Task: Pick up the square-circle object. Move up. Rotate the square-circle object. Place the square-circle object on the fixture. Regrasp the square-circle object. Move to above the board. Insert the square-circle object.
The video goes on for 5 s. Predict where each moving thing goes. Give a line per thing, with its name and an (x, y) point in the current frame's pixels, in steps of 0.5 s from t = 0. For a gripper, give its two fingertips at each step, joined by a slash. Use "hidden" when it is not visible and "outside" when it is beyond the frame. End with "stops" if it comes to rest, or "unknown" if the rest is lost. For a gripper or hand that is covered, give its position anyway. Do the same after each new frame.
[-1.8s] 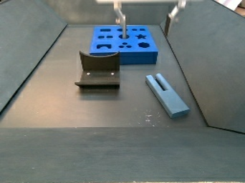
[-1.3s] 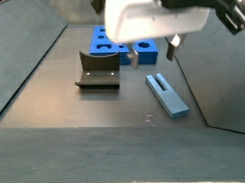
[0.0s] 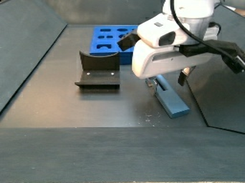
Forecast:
light blue square-circle peg: (167, 95) (167, 95) (168, 95) (170, 95) (171, 96) (173, 91) (175, 81) (172, 78) (169, 75) stops
gripper: (154, 92)/(179, 84) (155, 99)/(180, 91) (156, 101)/(180, 92) (163, 98)/(174, 95) (165, 99)/(176, 96) (166, 94)/(177, 91) (166, 84)/(177, 81) (160, 78)/(172, 76) (159, 77)/(173, 78) (160, 75)/(173, 79) (161, 74)/(172, 81)

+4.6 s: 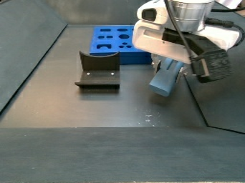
light blue square-circle peg: (168, 74) (169, 74) (170, 75) (170, 76) (171, 77) (171, 77) (171, 77) (170, 78) (170, 78) (168, 85) (167, 90)
gripper: (160, 75)/(173, 79) (161, 74)/(171, 81) (163, 73)/(170, 81) (165, 73)/(167, 82) (167, 73)/(165, 81) (169, 74)/(163, 81) (171, 75)/(161, 79) (172, 77)/(160, 78) (173, 78)/(160, 78) (171, 86)/(158, 87) (179, 82)/(151, 82)

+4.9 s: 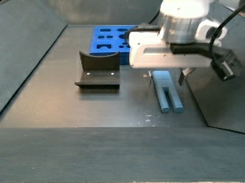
gripper: (178, 84)/(150, 85) (181, 73)/(152, 74) (183, 64)/(154, 66) (180, 64)/(157, 73) (176, 62)/(161, 76) (170, 60)/(166, 78) (165, 59)/(172, 79) (161, 60)/(177, 78) (157, 61)/(181, 76) (154, 63)/(184, 74) (153, 66)/(184, 71)

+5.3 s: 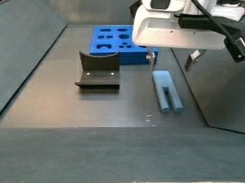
light blue square-circle peg: (167, 90) (167, 90) (167, 90) (167, 90) (167, 90) (168, 85) (169, 78) (171, 71) (173, 62) (171, 49) (166, 35)
gripper: (153, 68)/(184, 69) (153, 75)/(183, 76) (152, 82)/(180, 83) (151, 86)/(179, 86) (150, 87)/(178, 88) (158, 88)/(170, 88) (159, 78)/(173, 79) (161, 71)/(174, 71) (162, 61)/(177, 62) (165, 49)/(180, 50) (169, 34)/(186, 35)

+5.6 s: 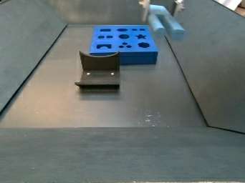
light blue square-circle peg: (162, 18) (141, 13) (125, 14) (114, 17) (105, 19) (100, 26) (101, 43) (100, 56) (99, 58) stops
gripper: (148, 20)/(164, 21) (129, 14)/(145, 16) (115, 12)/(131, 14) (106, 18)/(120, 19) (96, 17)/(111, 18) (90, 16)/(105, 17) (93, 38)/(107, 38) (93, 56)/(105, 55) (88, 56)/(110, 56) (82, 44)/(111, 44) (80, 24)/(111, 23)

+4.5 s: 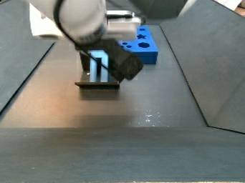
gripper: (82, 44)/(111, 44) (80, 24)/(111, 23) (95, 25)/(127, 24) (112, 26)/(143, 25) (125, 38)/(151, 40) (127, 39)/(149, 43) (128, 41)/(146, 44) (130, 44)/(142, 42) (134, 46)/(138, 37) (138, 47)/(137, 36) (138, 47)/(139, 36)

